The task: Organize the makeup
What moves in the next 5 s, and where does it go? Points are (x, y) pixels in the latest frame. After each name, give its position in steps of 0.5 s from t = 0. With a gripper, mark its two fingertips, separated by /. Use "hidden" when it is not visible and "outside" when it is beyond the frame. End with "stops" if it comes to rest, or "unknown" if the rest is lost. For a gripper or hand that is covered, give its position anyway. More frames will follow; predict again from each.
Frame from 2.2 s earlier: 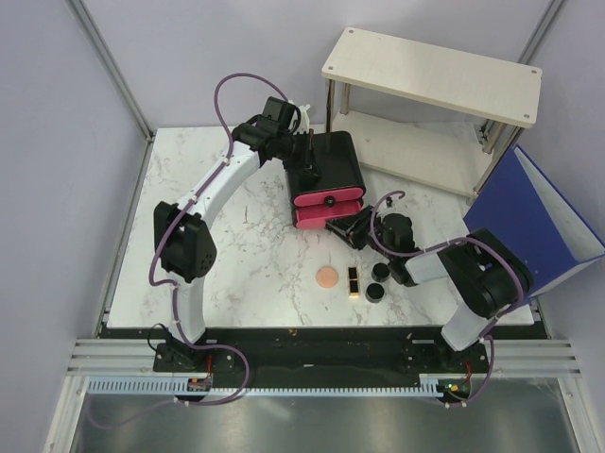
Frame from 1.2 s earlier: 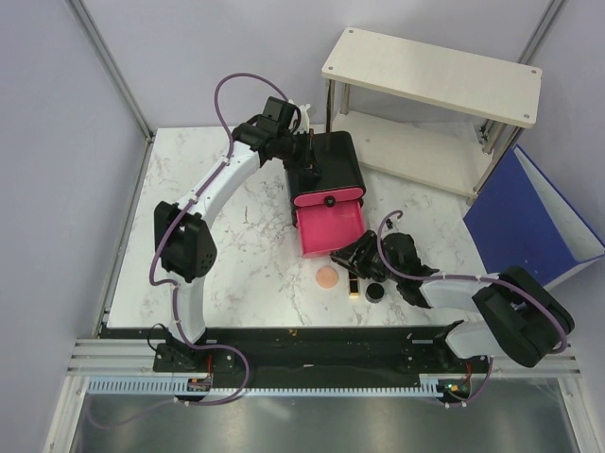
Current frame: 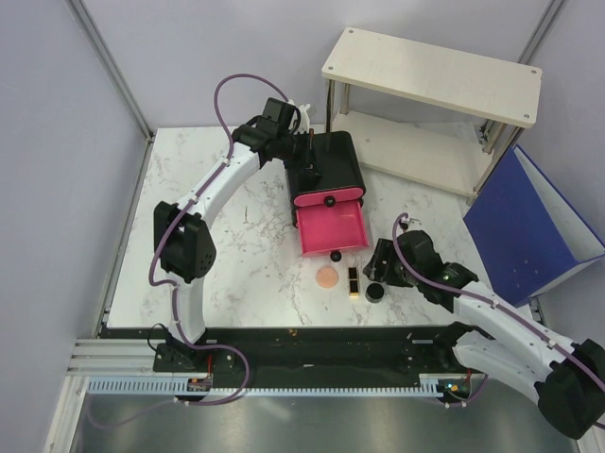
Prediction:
small black-lidded jar: (380, 273) (380, 273) (379, 272) (378, 271) hidden (337, 225) (336, 230) (335, 238) (335, 244) stops
robot's right gripper: (365, 270)/(386, 274) (376, 273)/(402, 275) (370, 266)/(390, 266) (373, 265)/(388, 265) (373, 232)/(389, 234) (341, 214)/(356, 214) (326, 229)/(340, 227) (320, 221)/(340, 219) (352, 235)/(380, 233) (366, 288)/(393, 286) (367, 293)/(386, 292)

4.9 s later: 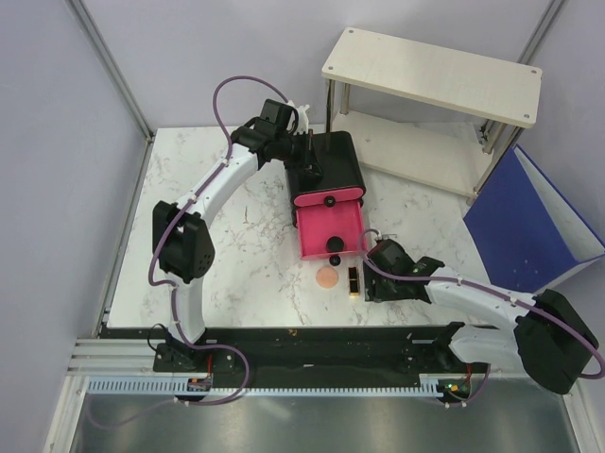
small black-lidded jar: (374, 293) (376, 293) hidden hidden hidden (339, 230) stops
robot's right gripper: (366, 296)/(390, 294) (370, 291)/(385, 290) (371, 246)/(387, 246) (347, 227)/(362, 225) (331, 224)/(346, 222) (327, 225)/(348, 222) (326, 217)/(347, 214) (320, 278)/(331, 271) (313, 298)/(332, 284) (307, 300)/(328, 285) (300, 298)/(320, 284)

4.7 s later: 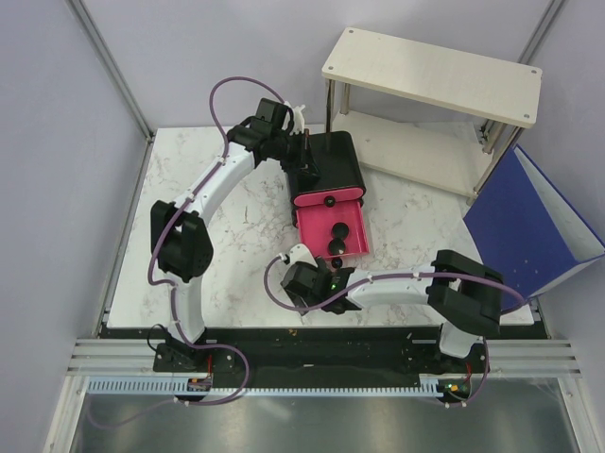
robot's right gripper: (301, 300)/(322, 285) (299, 297)/(318, 283) (306, 290)/(325, 278) (303, 285)/(322, 275) (291, 295)/(301, 287) (295, 297)/(295, 297) (299, 258)/(299, 258) (321, 235)/(321, 235) (300, 233)/(321, 221) (328, 251)/(345, 245) (334, 271)/(350, 266)

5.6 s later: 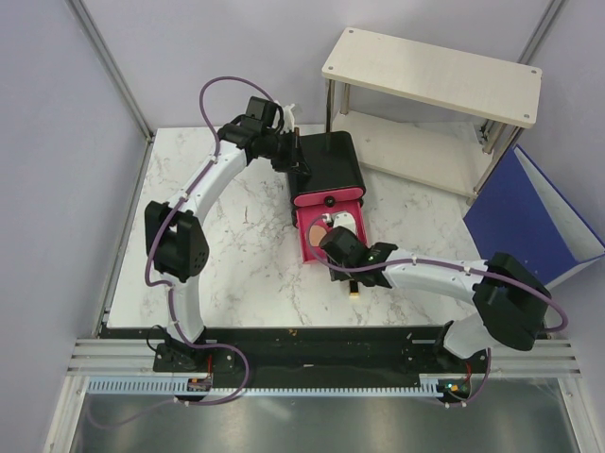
pink drawer with black knob: (333, 232) (331, 225) (329, 216) (326, 207) (326, 203) (326, 202) (325, 199) (325, 191) stops
round peach makeup puff: (316, 235) (315, 228) (313, 218) (309, 209) (309, 205) (309, 205) hidden hidden hidden hidden hidden
robot's left gripper: (309, 172)/(309, 172) (309, 172)/(309, 172) (296, 168)/(296, 168) (280, 199)/(280, 199) (273, 170)/(273, 170) (302, 167)/(302, 167) stops
robot's right gripper: (333, 268)/(343, 266) (334, 265)/(343, 263) (331, 250)/(340, 247) (327, 236)/(335, 234) (327, 224)/(327, 224) (326, 222)/(326, 222) (320, 220)/(320, 220) (303, 216)/(320, 212) (310, 223)/(331, 218) (335, 239)/(355, 242) (325, 239)/(325, 239)

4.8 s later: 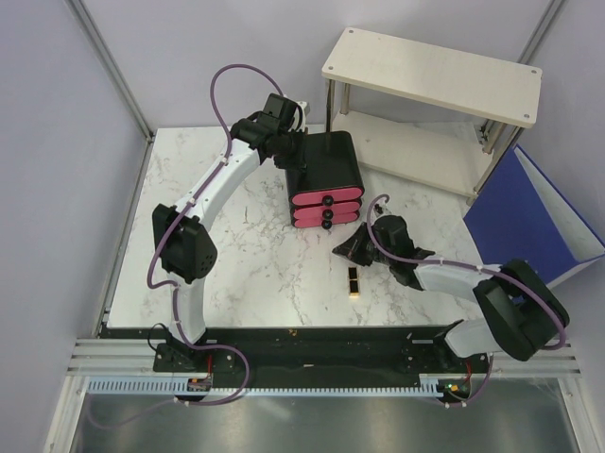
robot's right gripper: (334, 250)/(334, 250) (317, 229)/(317, 229) (315, 220)/(315, 220) (319, 210)/(319, 210) (308, 209)/(308, 209) (327, 215)/(327, 215) (334, 224)/(334, 224) (331, 224)/(331, 224) (324, 216)/(324, 216) (321, 230)/(328, 239) (313, 227)/(320, 242)

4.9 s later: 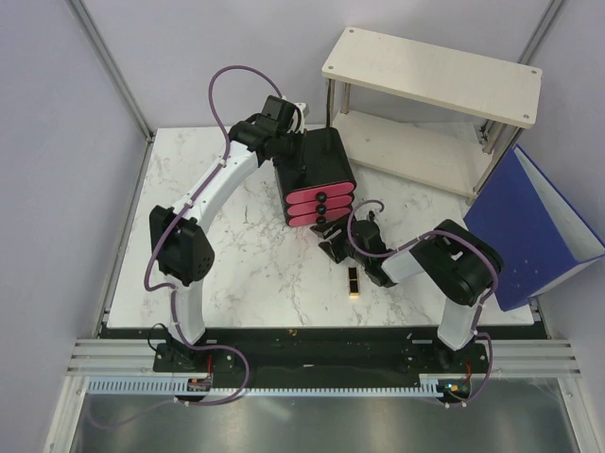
pink drawer with black knob: (317, 198) (317, 198) (317, 198) (317, 198) (320, 216) (321, 225) stops
black and gold lipstick: (354, 282) (354, 282) (354, 282) (354, 282) (355, 290) (356, 294) (356, 294) (359, 293) (356, 281) (337, 248) (326, 224)
robot's right gripper: (312, 228)/(320, 243) (321, 226)/(324, 237) (320, 218)/(320, 225) (319, 219)/(319, 225) (324, 238)/(324, 245) (316, 243)/(322, 258) (325, 241)/(347, 243) (351, 292)/(372, 289) (359, 294)/(360, 294) (326, 249)/(331, 249) (324, 225)/(329, 227)

